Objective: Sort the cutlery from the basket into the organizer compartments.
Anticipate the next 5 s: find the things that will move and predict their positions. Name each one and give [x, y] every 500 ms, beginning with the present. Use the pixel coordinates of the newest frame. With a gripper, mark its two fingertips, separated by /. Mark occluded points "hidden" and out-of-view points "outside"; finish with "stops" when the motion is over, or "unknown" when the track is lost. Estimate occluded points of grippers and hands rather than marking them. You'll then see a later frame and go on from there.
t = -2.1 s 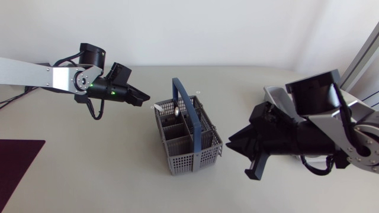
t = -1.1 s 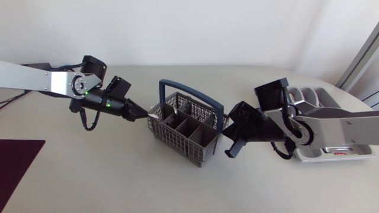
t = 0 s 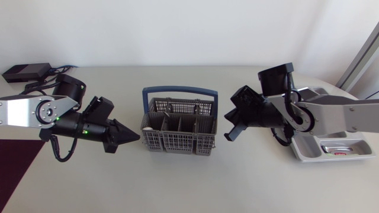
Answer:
metal spoon: [171, 122] [171, 122] [171, 122] [171, 122] [171, 122] [171, 122] [171, 122] [171, 122] hidden hidden [166, 116]
robot's left gripper: [140, 142]/[140, 142] [142, 145]/[142, 146] [142, 145]/[143, 146] [146, 122]/[148, 131] [157, 121]/[157, 131] [165, 114]/[163, 125] [168, 113]/[166, 123] [168, 114]/[166, 122] [169, 112]/[166, 120] [166, 110]/[163, 119] [152, 100]/[150, 111]
robot's right gripper: [225, 118]/[225, 118] [208, 119]/[209, 117] [190, 124]/[193, 119] [193, 126]/[196, 122] [194, 131]/[197, 127] [194, 135]/[197, 130] [200, 136]/[203, 131] [201, 135]/[204, 130] [202, 133]/[204, 129] [203, 136]/[206, 131] [205, 134]/[208, 129]

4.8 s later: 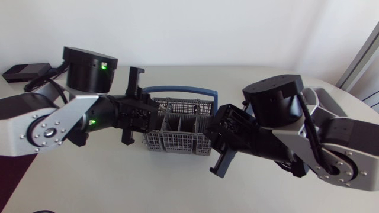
metal spoon: [168, 120] [164, 112] [163, 107] [173, 112] [172, 114] [171, 115] [172, 117] [214, 117] [275, 127] [314, 137] [341, 145]
robot's left gripper: [160, 104]/[158, 113] [144, 102]/[144, 102] [144, 99]/[144, 99] [151, 102]/[151, 102] [155, 106]/[155, 106] [154, 107]/[154, 107] [150, 95]/[156, 99] [124, 79]/[134, 93] [134, 94]/[140, 111] [142, 104]/[146, 120] [148, 108]/[151, 125]
robot's right gripper: [204, 135]/[207, 130] [204, 133]/[207, 127] [191, 125]/[198, 114] [177, 120]/[184, 108] [167, 118]/[173, 107] [169, 114]/[171, 110] [172, 114]/[172, 114] [208, 116]/[208, 116] [263, 129]/[263, 128] [304, 147]/[304, 147] [334, 146]/[334, 146]

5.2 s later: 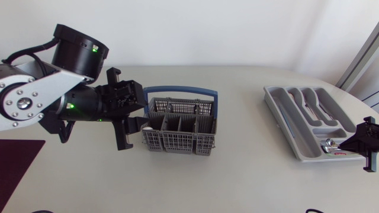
robot's left gripper: [147, 109]/[150, 125] [148, 110]/[149, 126] [145, 119]/[144, 135] [144, 124]/[142, 136] [145, 126]/[144, 135] [145, 127]/[144, 135] [145, 126]/[144, 134] [144, 124]/[143, 132] [144, 121]/[143, 129] [148, 122]/[147, 130] [153, 123]/[152, 130]
robot's right gripper: [337, 149]/[337, 149] [339, 152]/[340, 142] [316, 147]/[320, 124] [277, 155]/[281, 128] [258, 156]/[263, 128] [255, 157]/[260, 128] [254, 160]/[259, 131] stops

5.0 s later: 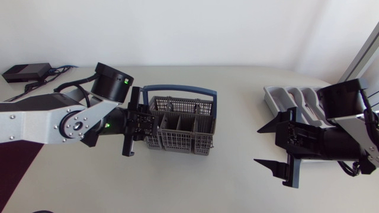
white plastic spoon: hidden hidden [158, 125] [155, 103] [162, 98] [171, 101] [168, 99] [168, 98] [176, 101] [184, 105] [220, 111]
robot's left gripper: [153, 123]/[152, 130] [156, 127]/[155, 128] [154, 119]/[154, 119] [143, 95]/[143, 95] [147, 94]/[147, 94] [156, 96]/[156, 96] [151, 92]/[151, 92] [150, 91]/[150, 91] [151, 92]/[152, 92] [126, 68]/[139, 68] [111, 58]/[127, 61]
robot's right gripper: [254, 162]/[258, 133] [254, 162]/[258, 133] [249, 165]/[253, 135] [234, 153]/[244, 123] [197, 129]/[214, 99] [172, 116]/[186, 94] [162, 103]/[170, 91] [162, 97]/[166, 91] [163, 95]/[164, 93] [178, 102]/[178, 102] [220, 112]/[220, 112]

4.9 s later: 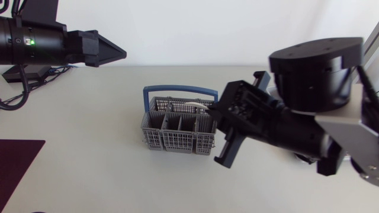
gray cutlery basket with blue handle: [179, 122] [179, 122] [179, 122] [179, 122] [179, 122] [179, 122] [179, 122] [179, 122] [178, 122] [171, 119] [172, 118]
white plastic spoon: [207, 109] [272, 118] [304, 135] [326, 143] [348, 150] [346, 150] stops
robot's left gripper: [114, 60]/[129, 61] [109, 69]/[127, 78] [101, 73]/[126, 86] [102, 79]/[128, 93] [103, 85]/[129, 99] [99, 92]/[125, 105] [95, 93]/[119, 106] [113, 107]/[121, 111] [137, 129]/[137, 129] [137, 128]/[138, 128] [139, 124]/[139, 124]
robot's right gripper: [206, 111]/[206, 111] [266, 121]/[266, 121] [301, 139]/[301, 139] [335, 145]/[335, 145] [342, 152]/[342, 151] [337, 155]/[337, 145] [320, 142]/[321, 124] [253, 128]/[255, 122] [218, 128]/[218, 128] [206, 119]/[206, 119] [206, 117]/[206, 117]

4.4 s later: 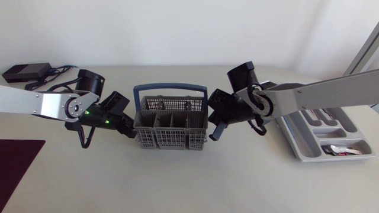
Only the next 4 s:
robot's left gripper: [140, 129]/[140, 129] [138, 125]/[138, 125] [142, 123]/[142, 123] [136, 124]/[136, 124] [110, 119]/[111, 120] [82, 101]/[98, 111] [67, 99]/[91, 109] [57, 99]/[86, 109] [50, 105]/[81, 115]
robot's right gripper: [208, 121]/[208, 121] [205, 118]/[205, 118] [208, 116]/[208, 116] [215, 119]/[215, 119] [243, 110]/[245, 108] [262, 102]/[280, 88] [294, 105]/[327, 88] [307, 114]/[346, 102] [301, 127]/[339, 122]

